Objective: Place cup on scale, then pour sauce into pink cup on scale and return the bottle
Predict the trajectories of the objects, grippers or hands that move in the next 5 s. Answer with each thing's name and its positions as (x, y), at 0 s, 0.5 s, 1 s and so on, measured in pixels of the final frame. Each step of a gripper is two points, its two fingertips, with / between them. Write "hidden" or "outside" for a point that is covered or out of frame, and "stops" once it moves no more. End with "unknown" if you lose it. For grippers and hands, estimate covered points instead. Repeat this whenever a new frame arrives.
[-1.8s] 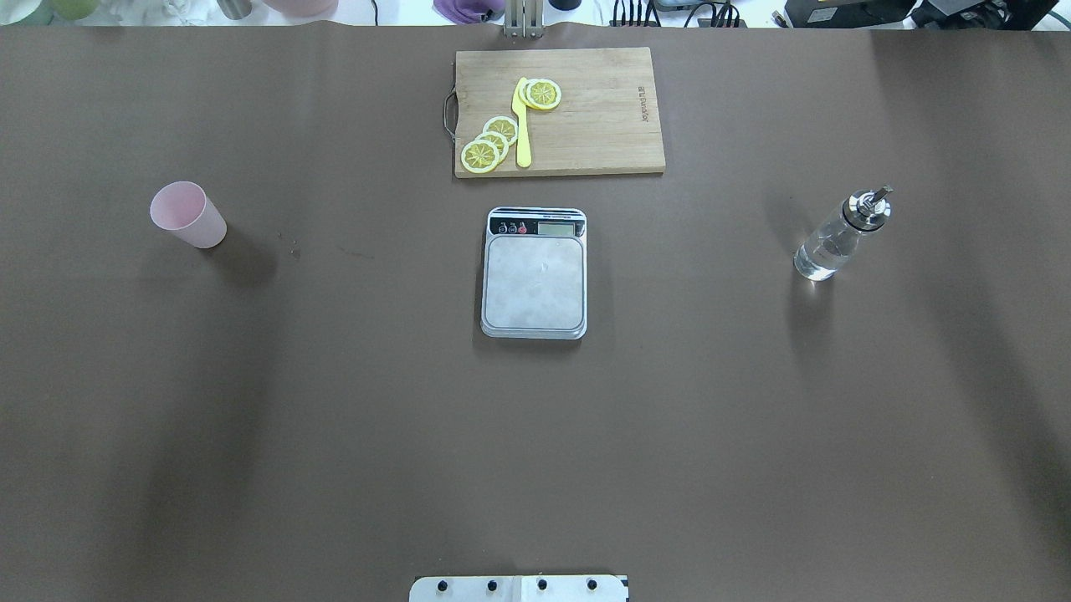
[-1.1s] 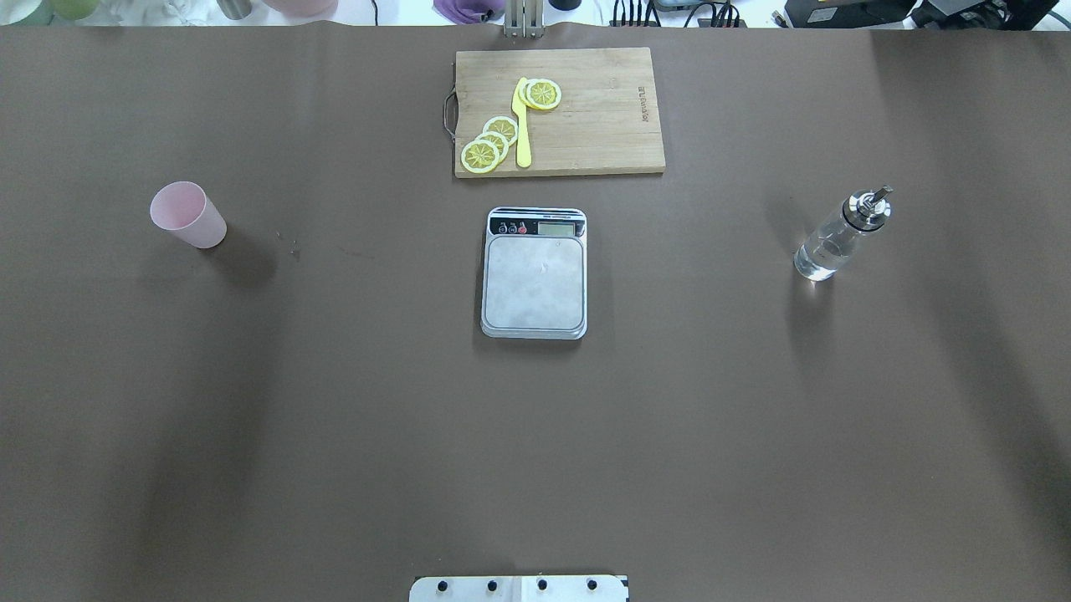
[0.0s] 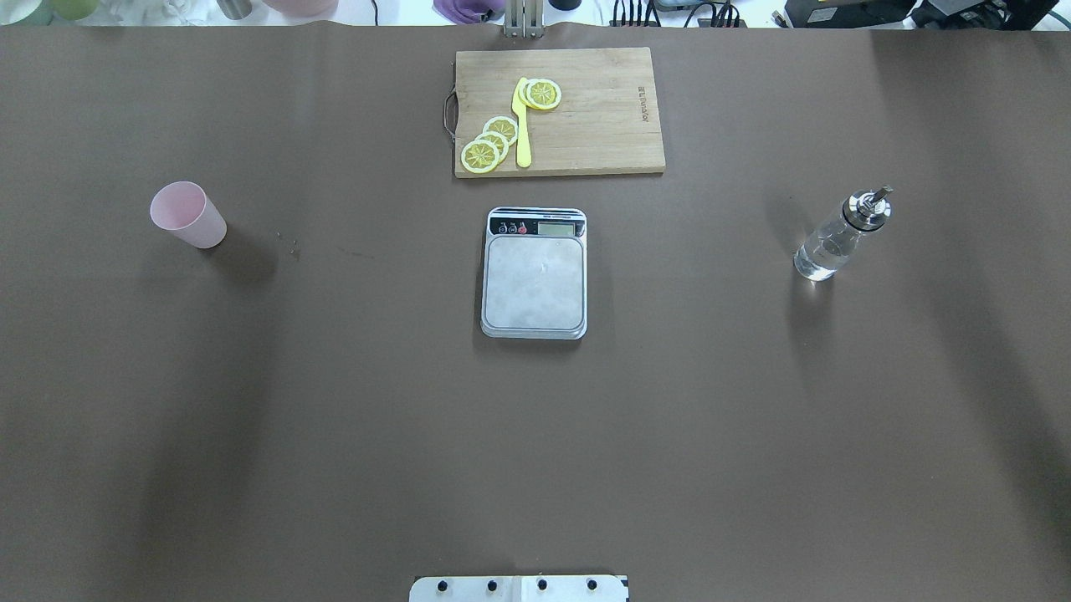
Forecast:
robot's left gripper: outside outside outside outside outside outside (49, 180)/(112, 178) (96, 180)/(151, 179) (118, 199)/(167, 200) (134, 208)/(171, 208) (164, 205)/(166, 205)

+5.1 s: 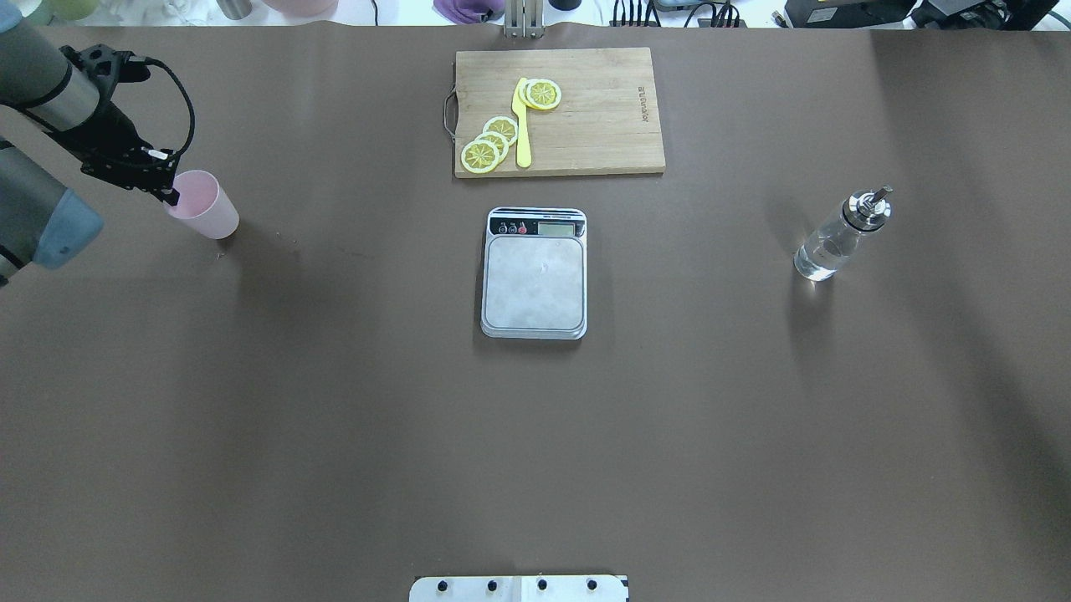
pink plastic cup: (203, 204) (344, 182) (458, 198) (519, 234) (531, 251) stops
robot's left gripper: (175, 198)/(177, 198) (303, 167)/(305, 166) (439, 194)/(441, 193) (489, 234)/(491, 234) (501, 250)/(503, 250) (503, 252)/(506, 252) (485, 250)/(528, 246) (393, 235)/(462, 225) (296, 213)/(364, 204) (261, 197)/(329, 189) (255, 189)/(323, 181)
robot's right gripper: outside outside outside outside outside outside outside (1061, 248)/outside (1057, 261)/outside (1042, 249)/outside (1000, 246)/(1044, 219)

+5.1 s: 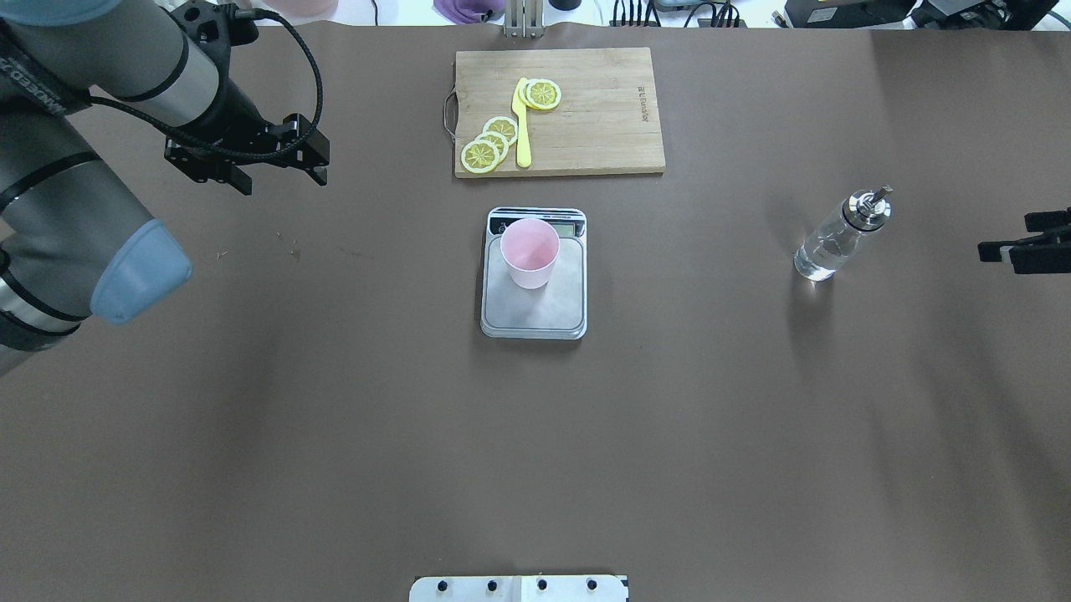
robot's left gripper: (253, 187)/(322, 179) (247, 181)/(316, 172) (240, 174)/(310, 165) (238, 172)/(308, 162) (233, 168)/(303, 157) stops
robot's right gripper: (984, 250)/(1027, 223) (953, 255)/(996, 231) (914, 257)/(963, 232) (889, 263)/(941, 237) (880, 266)/(923, 239) (859, 256)/(899, 227) (845, 249)/(885, 218) (827, 244)/(864, 214) (816, 242)/(853, 212) (813, 250)/(850, 220) (807, 244)/(839, 218)

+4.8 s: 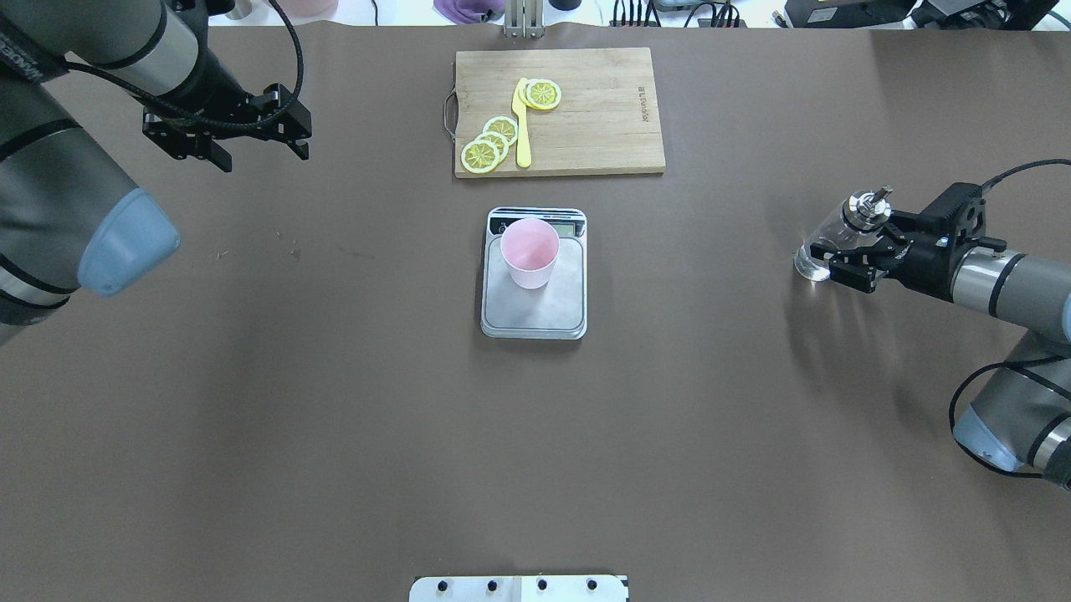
clear glass bottle with metal spout: (840, 236) (835, 231) (831, 228) (813, 224) (771, 204) (696, 207) (660, 216) (647, 225) (651, 230) (652, 233) (636, 227)
robot's left gripper: (232, 164)/(303, 153) (231, 160)/(302, 149) (231, 160)/(302, 148) (230, 159)/(301, 148) (229, 159)/(300, 148) (225, 157)/(296, 146) (217, 152)/(288, 141) (167, 126)/(237, 122) (112, 119)/(183, 121) (67, 116)/(139, 124) (43, 125)/(116, 135)
robot's right gripper: (810, 248)/(845, 219) (801, 237)/(828, 215) (803, 233)/(831, 211) (783, 233)/(811, 212) (738, 210)/(767, 191) (663, 214)/(701, 191) (637, 233)/(678, 205) (627, 235)/(665, 203) (637, 243)/(672, 210) (633, 246)/(666, 211) (625, 243)/(649, 205)

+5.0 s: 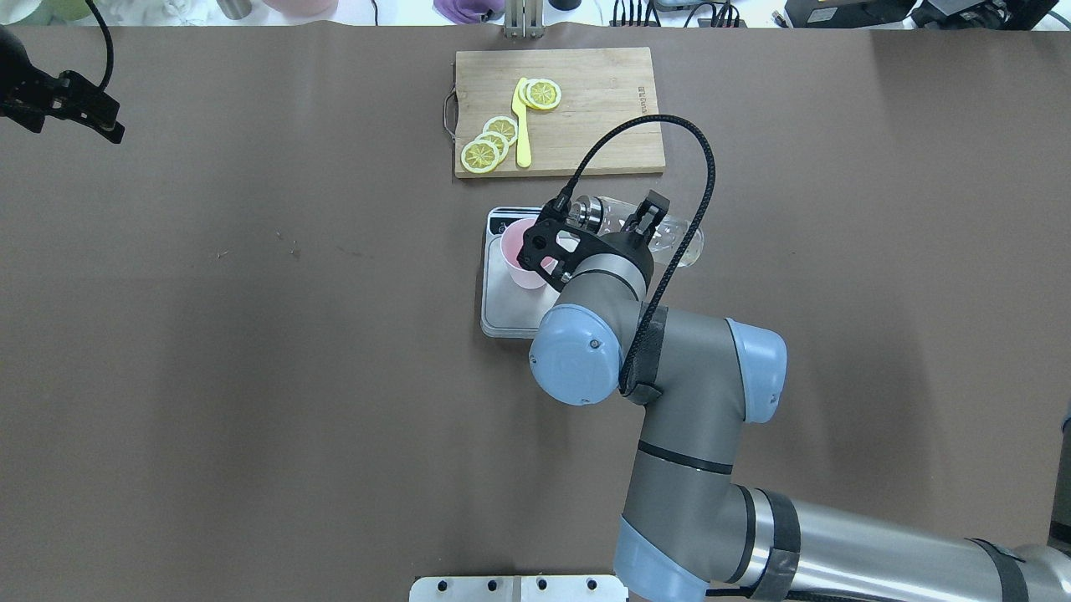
clear glass bottle with metal spout: (636, 227) (638, 224) (638, 221) (638, 217) (640, 208) (642, 201) (639, 196) (636, 202) (655, 210) (694, 193) (763, 187)
robot's right gripper: (625, 243)/(649, 205) (634, 237)/(650, 197) (642, 237)/(653, 195) (637, 233)/(644, 190) (642, 222)/(643, 179) (648, 215)/(645, 171) (640, 212)/(640, 168) (635, 219)/(645, 178) (639, 226)/(664, 186) (672, 213)/(709, 177) (738, 201)/(781, 176)

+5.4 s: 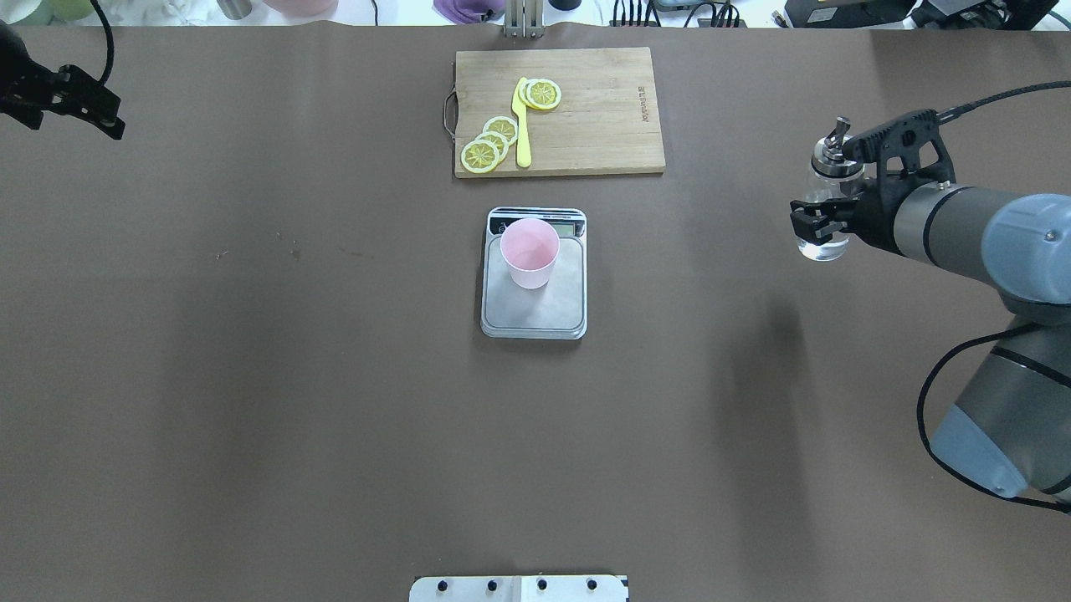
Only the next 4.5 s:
clear glass bottle with metal spout: (828, 194) (866, 215) (899, 222) (928, 220) (954, 219) (954, 222) stops
robot's right gripper: (794, 207)/(838, 188) (838, 226)/(880, 217) (879, 231)/(919, 224) (907, 221)/(946, 214) (919, 222)/(959, 215) (919, 225)/(959, 218) stops

